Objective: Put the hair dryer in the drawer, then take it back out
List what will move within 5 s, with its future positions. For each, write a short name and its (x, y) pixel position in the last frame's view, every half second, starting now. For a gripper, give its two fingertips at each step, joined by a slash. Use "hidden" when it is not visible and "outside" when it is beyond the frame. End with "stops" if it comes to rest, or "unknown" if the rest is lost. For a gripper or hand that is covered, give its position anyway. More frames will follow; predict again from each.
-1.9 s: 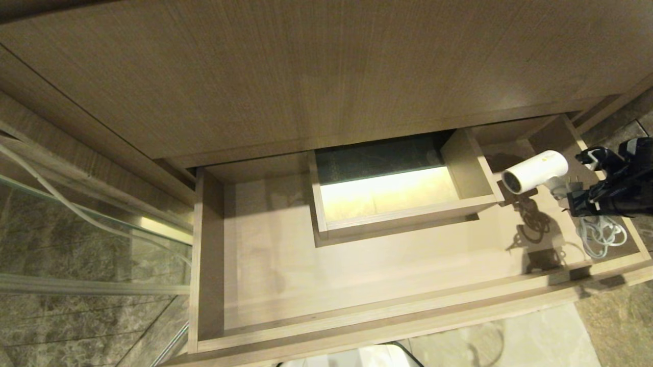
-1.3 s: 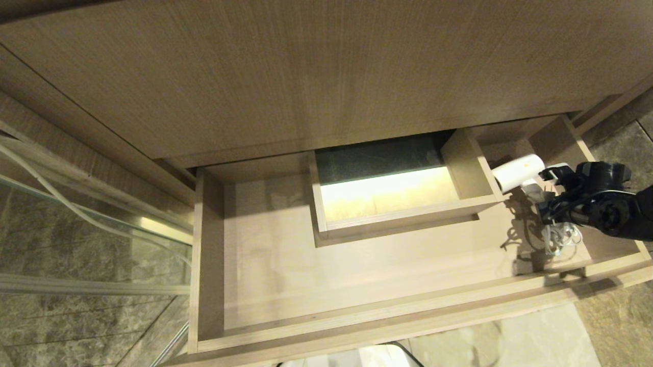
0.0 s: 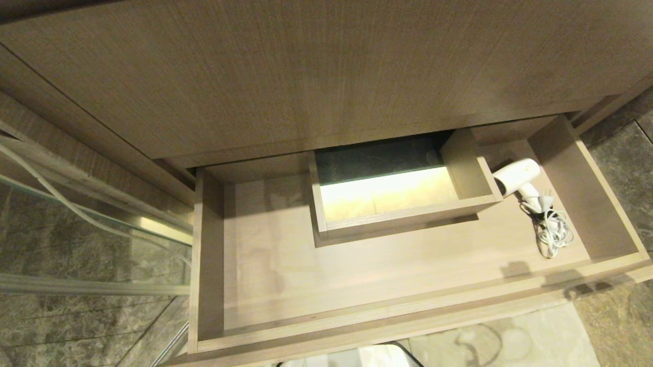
white hair dryer with cord: (532, 198) (532, 198) (532, 198) (520, 174) hidden hidden hidden hidden hidden hidden hidden
light wooden drawer: (403, 243) (403, 243) (403, 243) (397, 216) (390, 185) (384, 165) (383, 157) stops
robot's right gripper: outside outside (616, 313)/(617, 312) (595, 267)/(596, 267) (588, 179)/(590, 179) (612, 197)/(614, 197) outside outside outside stops

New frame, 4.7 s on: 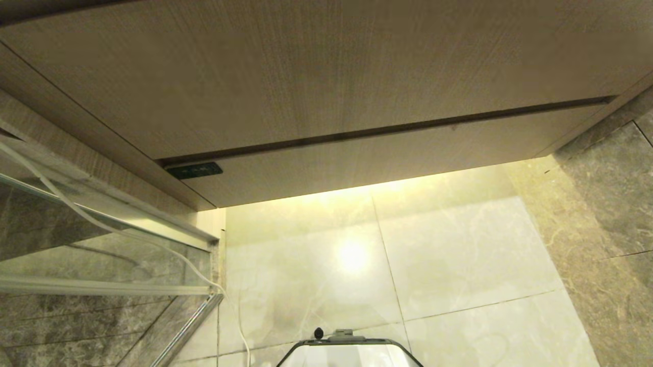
robot's right gripper: outside outside outside outside (519, 172)/(537, 138) (491, 169)/(502, 120) (467, 165)/(478, 116) (454, 159)/(465, 112) (447, 160)/(458, 115) (444, 163)/(455, 120) (460, 187)/(472, 146)

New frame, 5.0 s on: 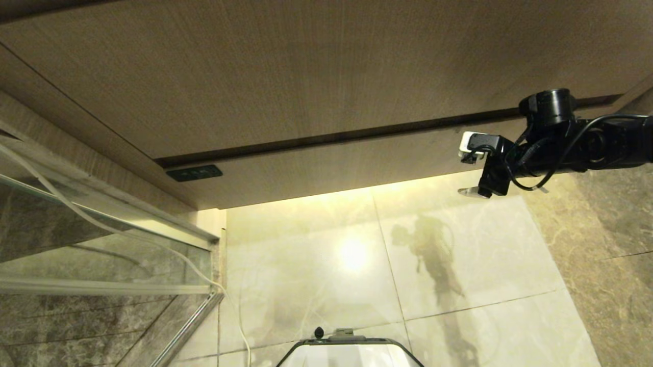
white hair dryer with cord: hidden hidden hidden hidden hidden hidden hidden hidden hidden (507, 150) (516, 170)
light wooden drawer: (383, 158) (383, 158) (383, 157) (383, 156) (383, 156) (383, 156) (383, 157) (384, 166) (386, 179) (392, 198) (397, 217)
robot's right gripper: (460, 187)/(472, 146) (465, 178)/(481, 134) (461, 172)/(477, 120) (448, 178)/(459, 126) (439, 167)/(449, 118) (433, 167)/(444, 121) (438, 170)/(452, 128) (446, 184)/(461, 143) (453, 194)/(466, 152) (530, 241)/(544, 186) (601, 237)/outside

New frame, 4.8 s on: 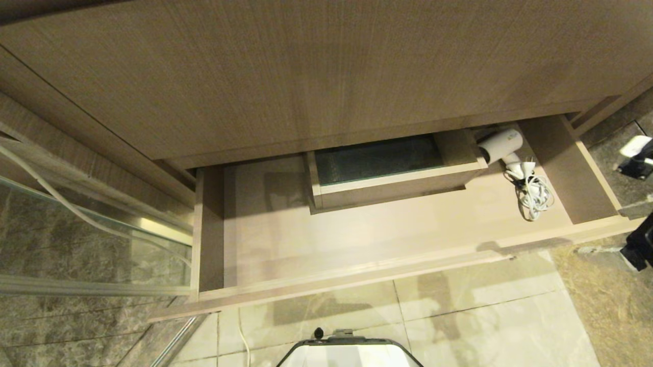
white hair dryer with cord: (514, 165) (520, 176) (525, 187) (530, 196) (533, 195) (535, 194) (537, 192) (538, 190) (539, 188) (568, 160) (612, 132)
light wooden drawer: (396, 212) (398, 223) (401, 235) (403, 244) stops
robot's right gripper: (577, 250)/(624, 208) (624, 213)/outside (651, 203)/(652, 202) (575, 194)/(602, 188) (525, 196)/(555, 186) (523, 205)/(553, 190) (515, 213)/(545, 200) (519, 207)/(539, 197) (535, 189)/(549, 183) (562, 164)/(579, 155) (617, 142)/(640, 131)

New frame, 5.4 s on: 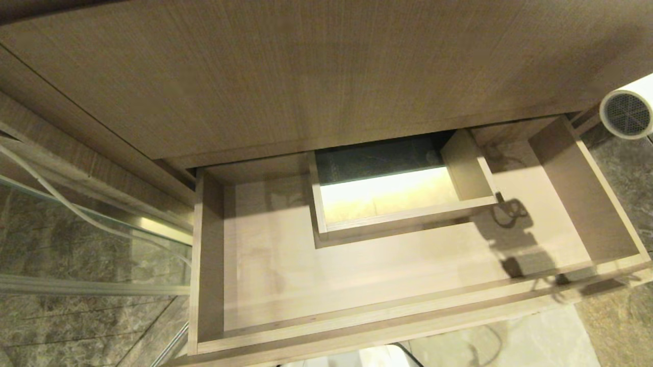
white hair dryer with cord: (649, 110) hidden hidden hidden hidden hidden hidden hidden hidden (548, 73) (519, 80)
light wooden drawer: (403, 244) (400, 247) (396, 250) (393, 252) (390, 253) (388, 255) (390, 274) (392, 286) stops
robot's right gripper: outside outside outside outside outside outside outside outside (644, 75)/outside (560, 86)/(576, 63) (514, 92)/(524, 68)

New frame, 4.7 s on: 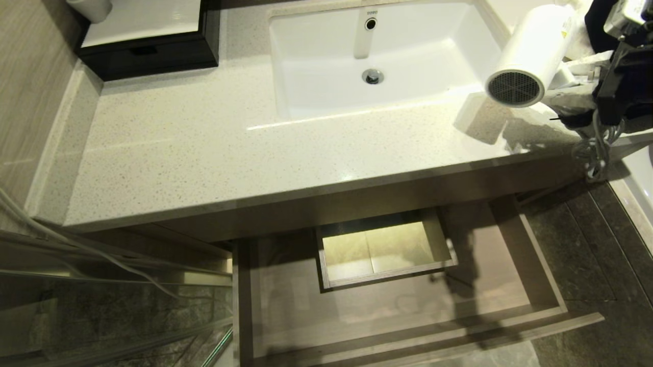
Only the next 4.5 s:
white hair dryer with cord: (548, 73) (504, 86) (477, 99) (462, 110) (449, 126) (441, 126) (440, 123) (450, 121) (457, 120) (457, 120)
robot's right gripper: (545, 87)/(558, 64) (502, 98)/(510, 74) (472, 112)/(477, 87) (457, 119)/(459, 93) (447, 141)/(446, 114) (440, 134)/(439, 110) (439, 134)/(440, 100) (459, 131)/(462, 81) (468, 125)/(472, 67) (507, 65)/(508, 60)

